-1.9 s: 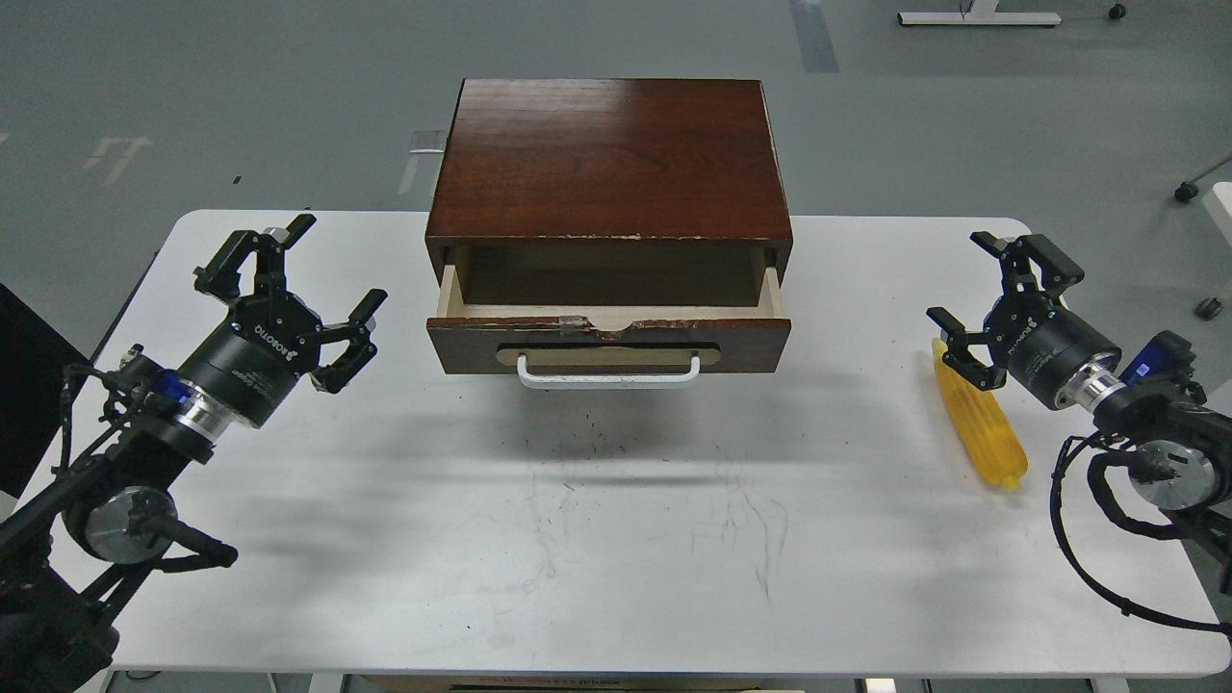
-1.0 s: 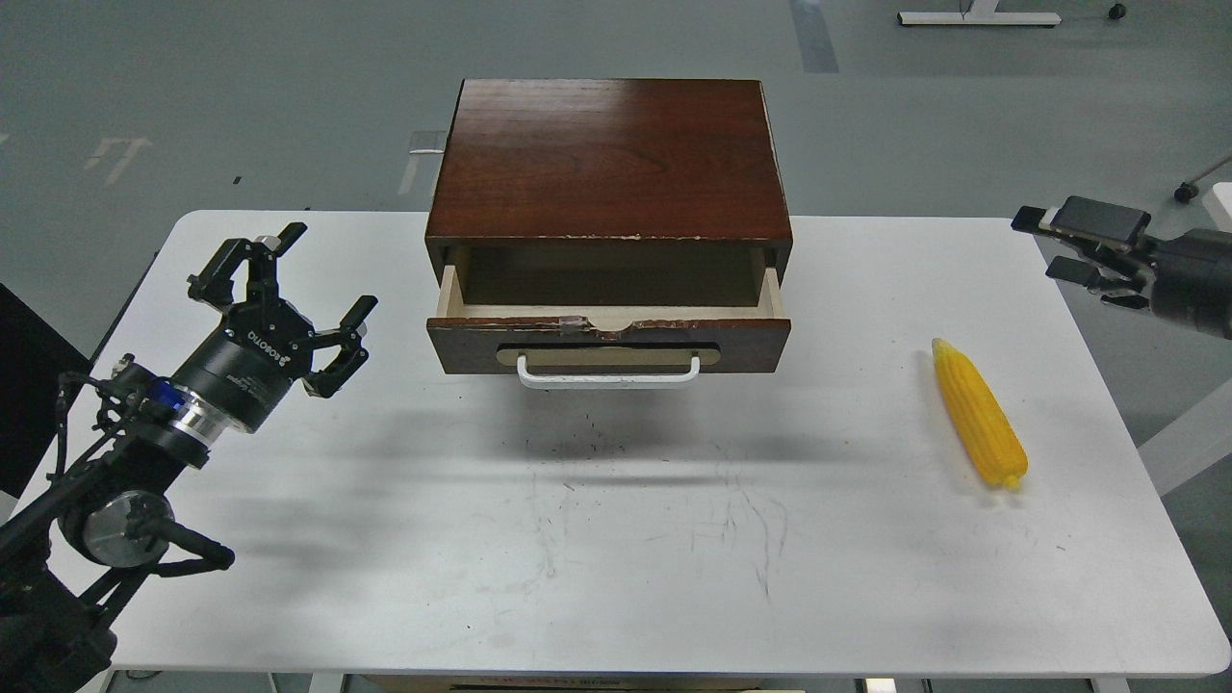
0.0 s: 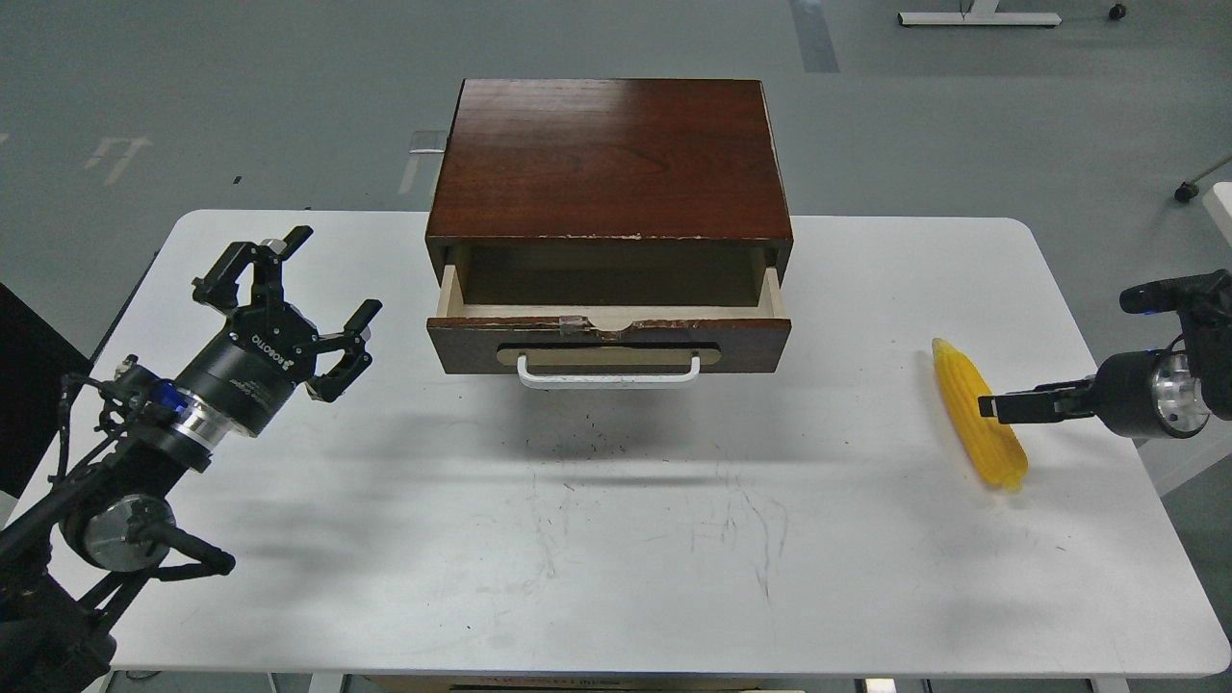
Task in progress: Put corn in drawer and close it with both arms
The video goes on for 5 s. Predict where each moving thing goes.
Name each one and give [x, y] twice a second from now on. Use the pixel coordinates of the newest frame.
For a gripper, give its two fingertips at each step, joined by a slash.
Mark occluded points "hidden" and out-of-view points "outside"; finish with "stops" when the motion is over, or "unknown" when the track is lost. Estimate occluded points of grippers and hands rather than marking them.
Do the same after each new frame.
yellow corn cob: [980, 414] [978, 411] [976, 407] [940, 304] [862, 172] [773, 130] [694, 150] [640, 178] [593, 221] [592, 257] [605, 277]
robot's left gripper: [304, 225]/[370, 292] [305, 226]/[371, 292] [305, 225]/[371, 292] [302, 224]/[369, 291] [301, 210]/[369, 278] [299, 211]/[370, 279] [300, 213]/[370, 282] [297, 213]/[368, 281] [286, 208]/[356, 278] [287, 210]/[357, 280] [299, 217]/[367, 286]
robot's right gripper: [989, 408]/[1053, 399] [978, 427]/[1032, 418] [990, 433]/[1010, 430] [989, 276]/[1011, 271] [876, 158]/[897, 147] [793, 157]/[813, 142] [724, 164]/[742, 146] [677, 198]/[692, 176] [636, 234]/[647, 209] [635, 274]/[644, 244] [651, 299]/[665, 254]

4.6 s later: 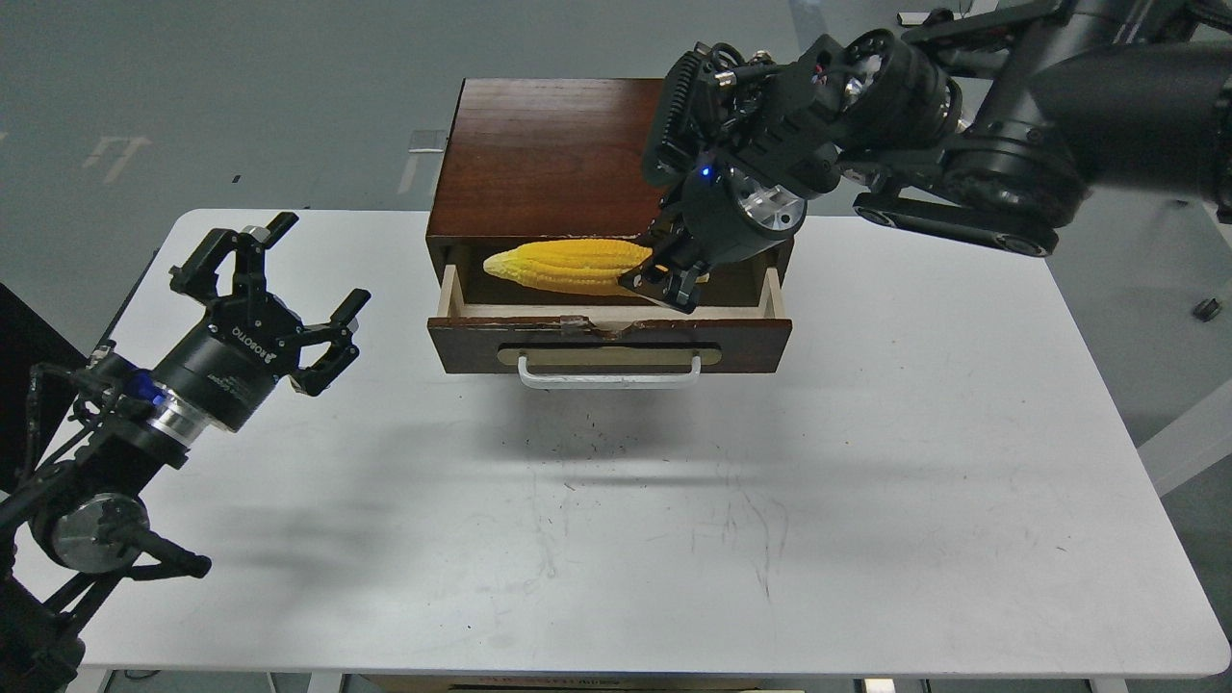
yellow corn cob: [593, 268] [610, 281] [633, 254] hidden [643, 241] hidden hidden hidden hidden hidden hidden
robot's left gripper: [289, 212]/[358, 281] [299, 217]/[368, 286] [297, 216]/[366, 285] [297, 219]/[365, 288] [275, 213]/[348, 280] [217, 145]/[299, 218] [449, 92]/[459, 123] [662, 347]/[662, 347] [646, 420]/[646, 420] [638, 414]/[638, 414] [633, 396]/[633, 396]
robot's right gripper: [638, 280]/[648, 249] [651, 304]/[667, 253] [644, 279]/[672, 207] [768, 73]/[817, 94] [957, 126]/[935, 200] [964, 221]/[929, 289] [968, 237]/[934, 304] [968, 243]/[936, 309] [968, 247]/[936, 314] [966, 257]/[935, 323] [959, 272]/[929, 337]

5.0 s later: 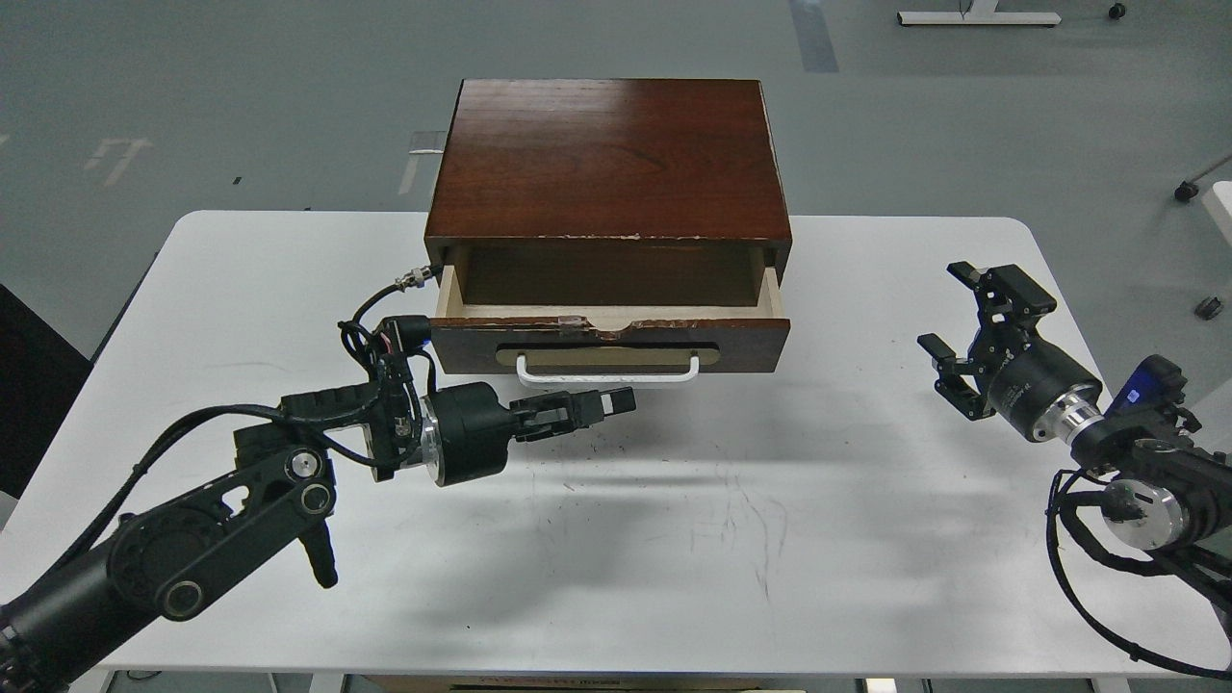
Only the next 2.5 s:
wooden drawer with white handle: [608, 308] [606, 296] [606, 274] [606, 254] stops
robot's left gripper: [634, 397]/[634, 397] [620, 380]/[620, 380] [611, 356]/[611, 356] [597, 325]/[597, 325] [579, 318]/[579, 318] [596, 329]/[596, 329]
robot's right gripper: [960, 270]/[930, 336] [953, 279]/[924, 344] [952, 294]/[923, 358] stops

